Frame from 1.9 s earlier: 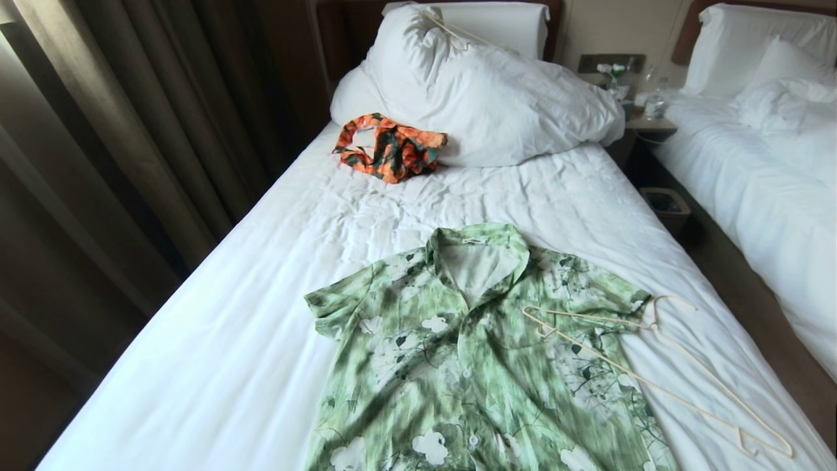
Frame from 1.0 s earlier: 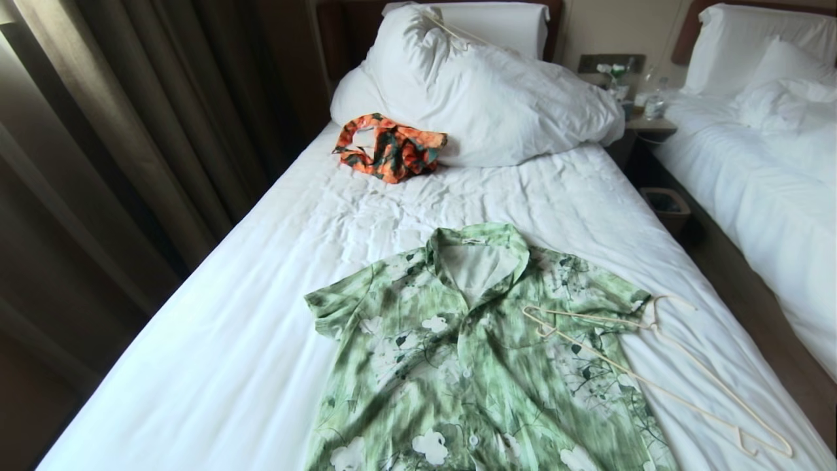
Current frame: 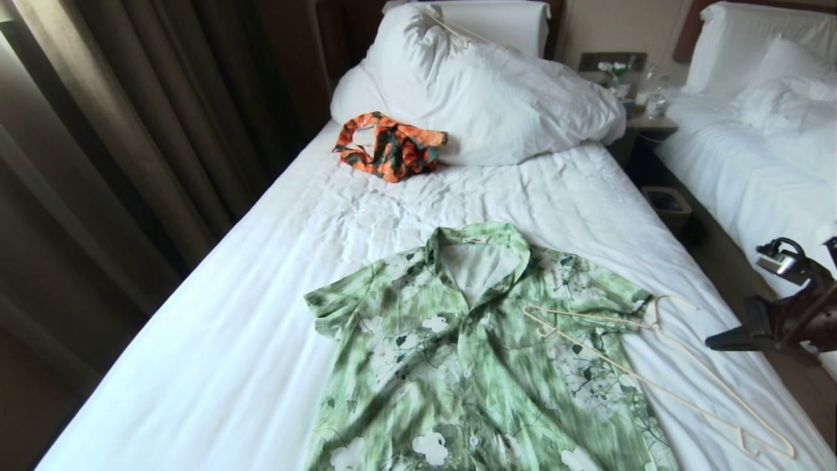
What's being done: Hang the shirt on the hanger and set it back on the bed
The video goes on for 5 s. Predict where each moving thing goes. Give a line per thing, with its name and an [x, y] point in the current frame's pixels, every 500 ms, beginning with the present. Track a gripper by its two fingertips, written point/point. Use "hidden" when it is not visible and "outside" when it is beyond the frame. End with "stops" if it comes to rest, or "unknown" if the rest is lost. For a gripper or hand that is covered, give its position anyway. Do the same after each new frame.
cream wire hanger: [660, 368] [660, 368] [660, 368] [660, 368] [660, 368] [659, 368] [653, 369] [648, 371] [654, 366] [676, 346] [680, 302]
robot's right gripper: [693, 345]/[694, 345] [715, 366]/[716, 367] [704, 360]/[718, 371] [687, 356]/[694, 367] [657, 359]/[665, 369] [645, 364]/[653, 373] [637, 366]/[644, 374] [641, 371]/[641, 371] [647, 366]/[647, 367] [671, 347]/[671, 347] [692, 310]/[692, 309]

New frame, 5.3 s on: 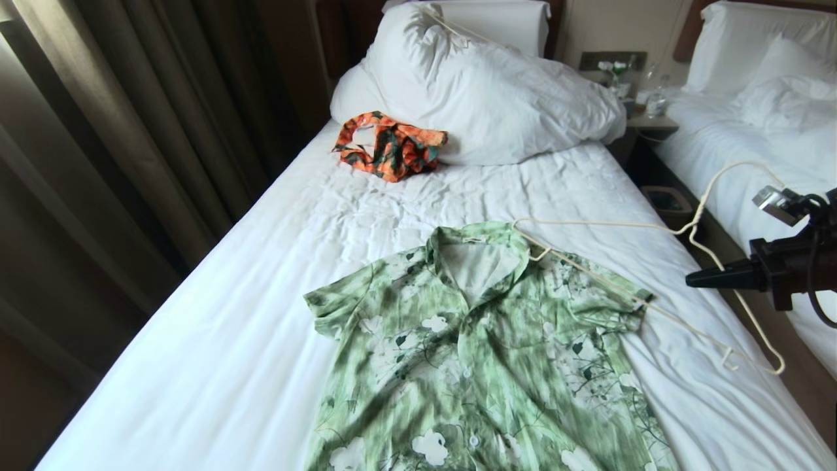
cream wire hanger: [668, 271] [679, 235] [691, 199] [700, 166] [703, 147] [710, 139] [724, 143] [734, 150] [735, 153] [736, 156] [729, 162]
robot's left gripper: outside outside outside [88, 446]/[89, 447] [289, 309]/[290, 309] [391, 259]/[392, 259] [408, 251]/[428, 253] [409, 252]/[441, 256] [409, 254]/[446, 259] [423, 253]/[437, 255] [441, 248]/[442, 248]
robot's right gripper: [673, 282]/[673, 281] [674, 236]/[673, 234] [711, 219]/[710, 217] [723, 202]/[721, 200] [723, 188]/[722, 186] [727, 177]/[726, 175] [748, 176]/[748, 174] [751, 185]/[750, 183] [754, 187]/[753, 185] [753, 190]/[752, 188] [750, 195]/[749, 194]

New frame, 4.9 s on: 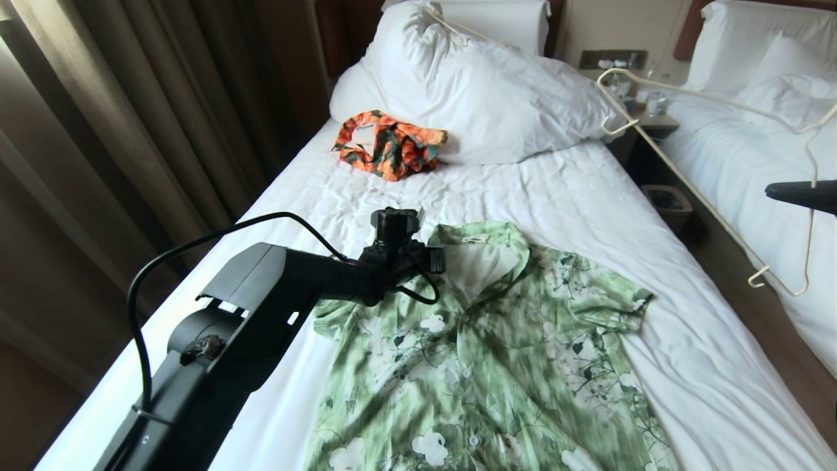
green floral shirt: [481, 361] [481, 357] [480, 355] [481, 353] [481, 351] [482, 351] [487, 351] [495, 350] [502, 349] [507, 354] [510, 358]
cream wire hanger: [736, 158] [709, 173] [675, 199] [656, 226] [639, 253] [628, 265] [626, 269] [618, 268] [617, 260] [612, 252] [610, 252]
robot's left gripper: [438, 251]/[438, 251] [444, 235]/[445, 235] [436, 215]/[437, 215] [424, 187]/[425, 187] [449, 181]/[450, 181] [480, 172]/[481, 172] [497, 164]/[498, 164] [551, 151]/[552, 151] [600, 173]/[602, 173] [668, 206]/[670, 206] [718, 248]/[720, 249]
robot's right gripper: [753, 193]/[752, 191] [720, 203]/[720, 202] [684, 226]/[683, 225] [666, 262]/[665, 260] [652, 279]/[651, 278] [638, 289]/[637, 288] [639, 293]/[638, 291] [634, 293]/[633, 291] [631, 287]/[629, 285] [624, 282]/[622, 280] [624, 279]/[622, 276]

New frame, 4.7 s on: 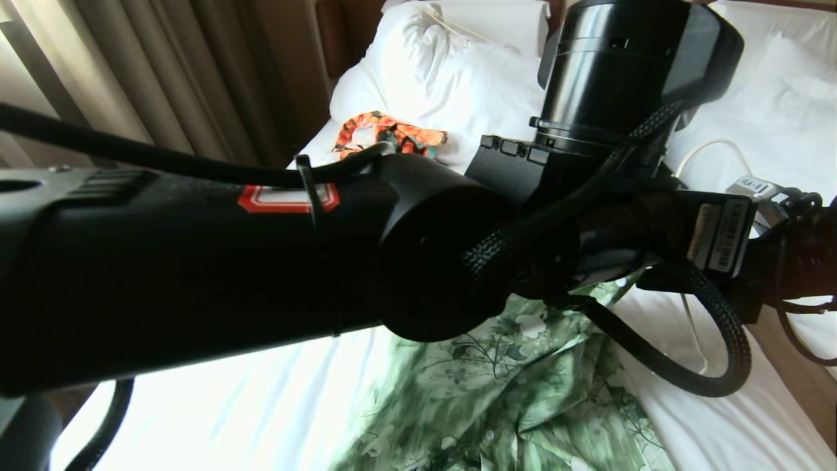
green floral shirt: [509, 356] [510, 358] [511, 361] [512, 366] [514, 370] stops
cream wire hanger: [609, 250] [611, 252] [610, 256] [610, 266] [611, 276] [609, 281] stops
robot's left gripper: [693, 218]/[695, 218] [717, 257]/[719, 257] [679, 236]/[738, 252] [631, 235]/[744, 268] [604, 223]/[732, 258] [572, 212]/[659, 232] [523, 263]/[525, 264] [483, 248]/[507, 262] [506, 239]/[549, 266] [528, 252]/[581, 287] [538, 256]/[596, 293]

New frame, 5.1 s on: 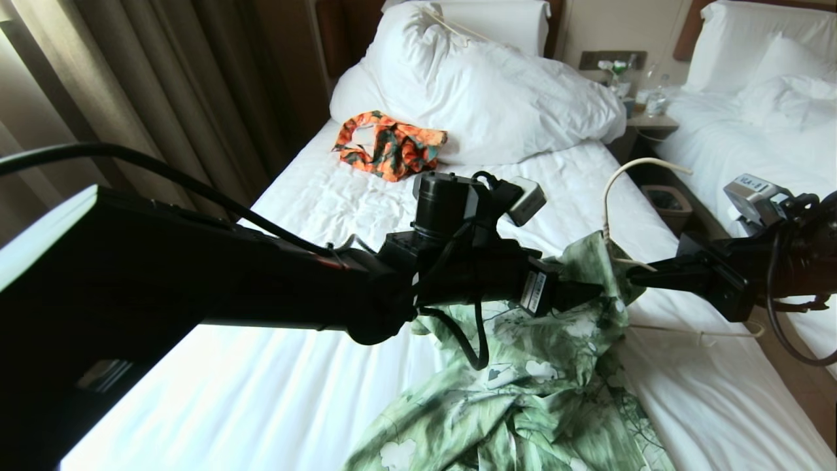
green floral shirt: [515, 375] [515, 375] [514, 375] [510, 373] [502, 366] [484, 351] [468, 341] [456, 338] [445, 337] [440, 337] [434, 337]
cream wire hanger: [605, 287] [603, 287] [595, 286] [577, 278] [538, 252] [504, 215] [486, 192] [469, 182] [453, 177] [447, 173] [440, 169]
robot's left gripper: [542, 256]/[601, 294] [557, 265]/[585, 283] [564, 270]/[572, 275] [557, 268]/[561, 270] [527, 254]/[531, 256] [496, 214]/[500, 216] [481, 188]/[486, 189] [465, 188]/[469, 190] [444, 183]/[449, 184] [433, 174]/[438, 175] [428, 173]/[432, 174]
robot's right gripper: [615, 278]/[613, 276] [614, 277]/[612, 275] [616, 276]/[613, 272] [645, 290]/[621, 258] [687, 287]/[655, 242] [678, 278]/[676, 275] [662, 261]/[661, 260] [634, 284]/[634, 284] [614, 272]/[614, 272] [590, 301]/[590, 301] [520, 280]/[534, 275]

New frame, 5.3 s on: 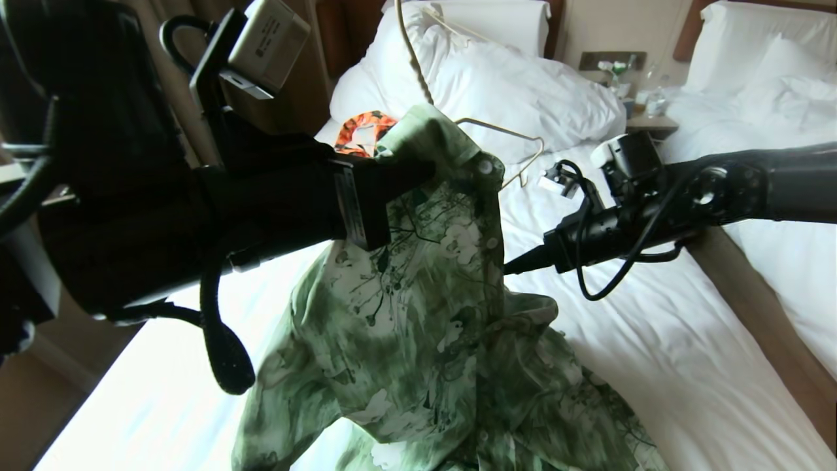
green floral shirt: [432, 336] [425, 332] [420, 326] [417, 323] [415, 325] [413, 336] [422, 361] [440, 375] [449, 370] [457, 344] [471, 321]
cream wire hanger: [437, 166] [432, 159] [429, 148] [423, 142] [421, 144] [420, 164] [423, 217] [434, 261] [433, 273] [424, 254] [425, 234]
robot's left gripper: [427, 170]/[431, 171] [422, 162]/[426, 163] [417, 153]/[421, 154] [412, 148]/[416, 148] [406, 144]/[410, 145] [407, 163]/[411, 164] [406, 232]/[410, 233] [421, 275]/[425, 277] [418, 293]/[422, 295] [408, 263]/[412, 264] [417, 241]/[421, 242]
robot's right gripper: [483, 274]/[505, 269] [457, 290]/[483, 283] [445, 282]/[470, 290] [445, 286]/[463, 294] [457, 283]/[457, 283] [474, 269]/[475, 269] [503, 250]/[504, 250] [506, 239]/[507, 239] [510, 222]/[510, 223] [522, 167]/[522, 167] [513, 103]/[514, 103]

